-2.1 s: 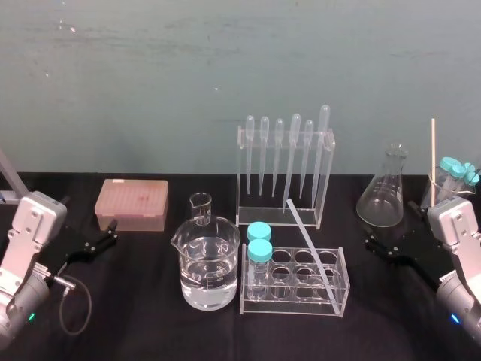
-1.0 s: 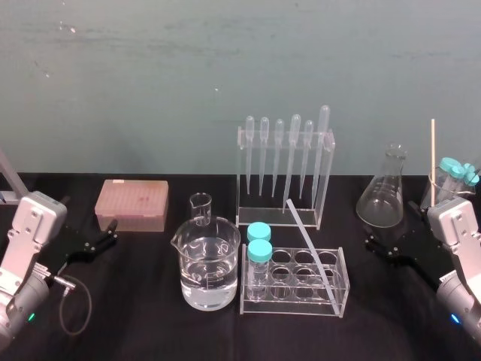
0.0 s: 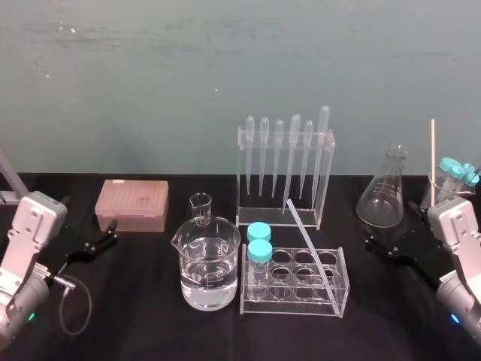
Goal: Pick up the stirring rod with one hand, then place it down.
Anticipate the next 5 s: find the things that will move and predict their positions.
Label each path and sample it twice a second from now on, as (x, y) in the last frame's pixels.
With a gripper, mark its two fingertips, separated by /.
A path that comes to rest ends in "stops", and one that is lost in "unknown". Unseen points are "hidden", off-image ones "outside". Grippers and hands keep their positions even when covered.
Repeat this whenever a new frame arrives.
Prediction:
translucent white stirring rod: (313, 256) (313, 256) (313, 256) (313, 256) (313, 256) (314, 256) (314, 255) (316, 247) (322, 208) (333, 173) (335, 199)
robot's right gripper: (365, 225)/(406, 204) (370, 201)/(414, 179) (305, 198)/(345, 167) (278, 222)/(311, 198) (278, 232)/(310, 209) (279, 230)/(308, 210) (287, 224)/(301, 215) (295, 222)/(298, 220) (313, 170)/(316, 168) (327, 141)/(331, 139) (326, 165)/(329, 162)

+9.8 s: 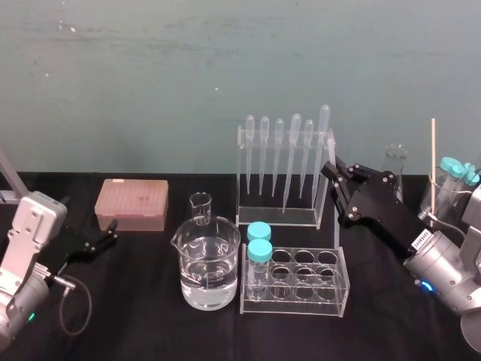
translucent white stirring rod: (334, 196) (328, 212) (322, 231) (313, 247) (313, 249) (313, 254) stops
robot's right gripper: (325, 163)/(328, 160) (316, 182)/(319, 179) (308, 202)/(311, 199) (298, 219)/(301, 216) (297, 224)/(299, 221) (292, 225)/(300, 216) (284, 232)/(305, 207) (308, 186)/(344, 154) (368, 208)/(407, 195) stops

